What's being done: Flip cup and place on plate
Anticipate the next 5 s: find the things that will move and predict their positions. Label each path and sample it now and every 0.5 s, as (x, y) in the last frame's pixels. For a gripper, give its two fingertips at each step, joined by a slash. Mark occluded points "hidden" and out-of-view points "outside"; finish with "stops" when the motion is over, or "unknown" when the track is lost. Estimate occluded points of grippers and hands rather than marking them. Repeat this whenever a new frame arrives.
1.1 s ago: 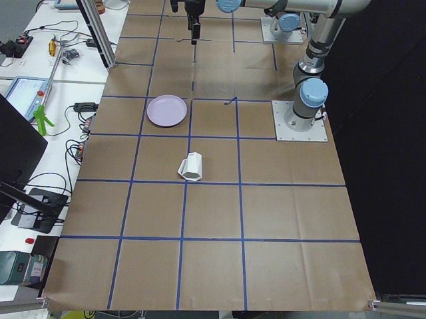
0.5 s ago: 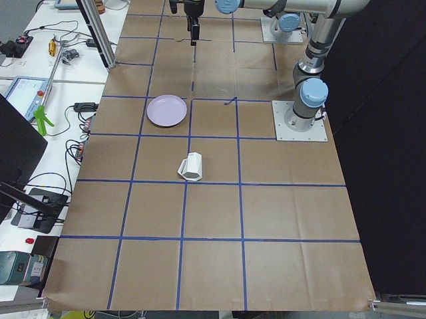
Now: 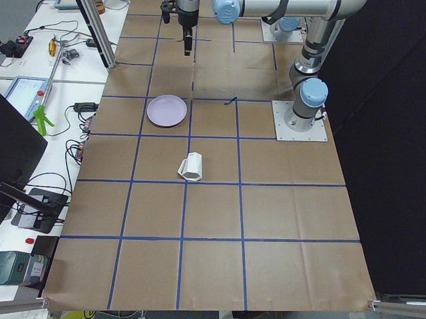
white faceted cup: (191, 167) (191, 167) (191, 167) (191, 167) (191, 167) (191, 167) (191, 167) (191, 166) (190, 166) (188, 153) (175, 131)
robot's left gripper: (187, 56)/(186, 41) (177, 100)/(179, 83) (176, 167)/(183, 145) (182, 192)/(187, 169) (187, 191)/(188, 171) (189, 181)/(189, 164) (190, 176)/(190, 161) (188, 172)/(189, 160) (188, 165)/(188, 163) (185, 151)/(185, 150) (180, 126)/(180, 125)

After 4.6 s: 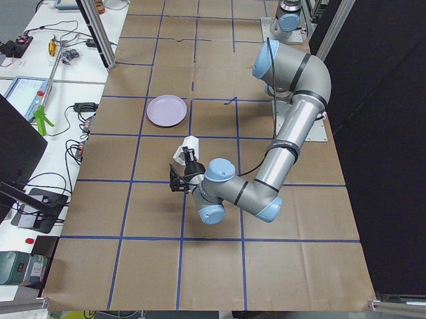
white faceted cup: (188, 151) (173, 129) (161, 106) (153, 82) (155, 82) (160, 96) (164, 104) stops
robot's left gripper: (185, 148)/(185, 147) (179, 123)/(179, 122) (158, 100)/(158, 99) (149, 72)/(149, 72) (153, 75)/(153, 75) (158, 90)/(158, 89) (164, 95)/(164, 95) (162, 93)/(164, 86) (172, 74)/(174, 63) (192, 53)/(193, 40) (198, 50)/(199, 37)

